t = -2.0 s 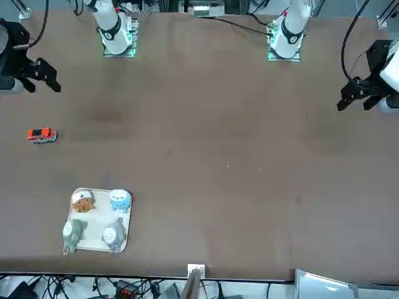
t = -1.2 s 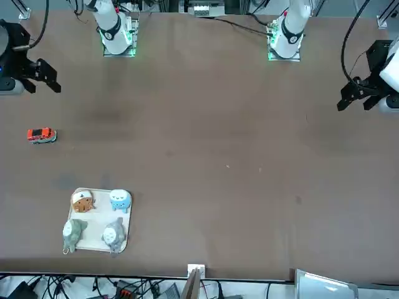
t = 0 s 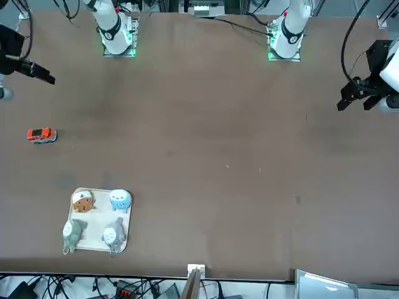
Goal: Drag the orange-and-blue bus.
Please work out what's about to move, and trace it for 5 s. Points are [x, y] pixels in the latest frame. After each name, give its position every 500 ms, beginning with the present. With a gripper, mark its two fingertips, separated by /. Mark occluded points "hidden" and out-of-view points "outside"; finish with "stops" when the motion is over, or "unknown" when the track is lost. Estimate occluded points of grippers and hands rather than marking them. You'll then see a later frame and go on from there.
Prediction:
left gripper: [54, 82]/[49, 74] [46, 98]/[34, 102] [21, 114]/[18, 89] [26, 142]/[28, 120] [31, 142]/[34, 121] [36, 143]/[40, 123] [39, 142]/[43, 125] [42, 142]/[46, 127] stops

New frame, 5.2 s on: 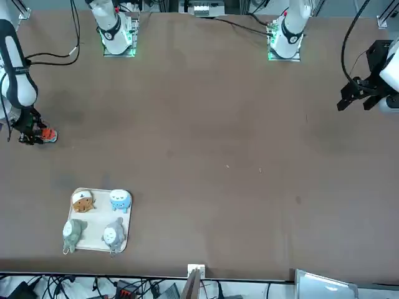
orange-and-blue toy bus: [44, 135] [59, 138] [72, 141] [78, 141] [82, 141] [86, 140] [95, 140] [106, 139] [116, 139] [125, 139] [132, 138]
left gripper: [43, 142]/[46, 128] [58, 145]/[61, 130] [71, 148]/[74, 133] [77, 149]/[80, 133] [81, 148]/[84, 133] [86, 148]/[88, 133] [95, 148]/[97, 132] [105, 147]/[108, 132] [116, 147]/[118, 131] [124, 146]/[127, 131] [131, 146]/[134, 130]

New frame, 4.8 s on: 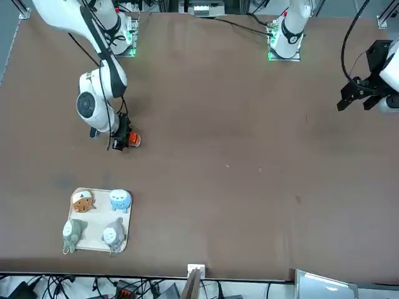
orange-and-blue toy bus: [128, 138] [135, 137] [143, 135] [148, 134] [152, 134] stops
left gripper: [127, 146]/[131, 131] [134, 145]/[138, 130] [141, 143]/[145, 128] [146, 142]/[151, 127] [150, 142]/[154, 126] [152, 141]/[155, 126] [152, 144]/[158, 123] [153, 145]/[160, 122] [148, 139]/[155, 122] [143, 134]/[152, 116] [121, 130]/[128, 118]

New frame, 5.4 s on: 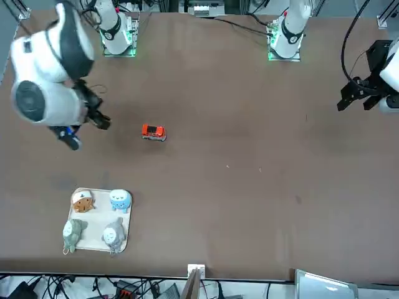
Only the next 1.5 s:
left gripper: [105, 127]/[110, 120] [87, 115]/[87, 109] [64, 104]/[60, 95] [57, 95]/[32, 97]

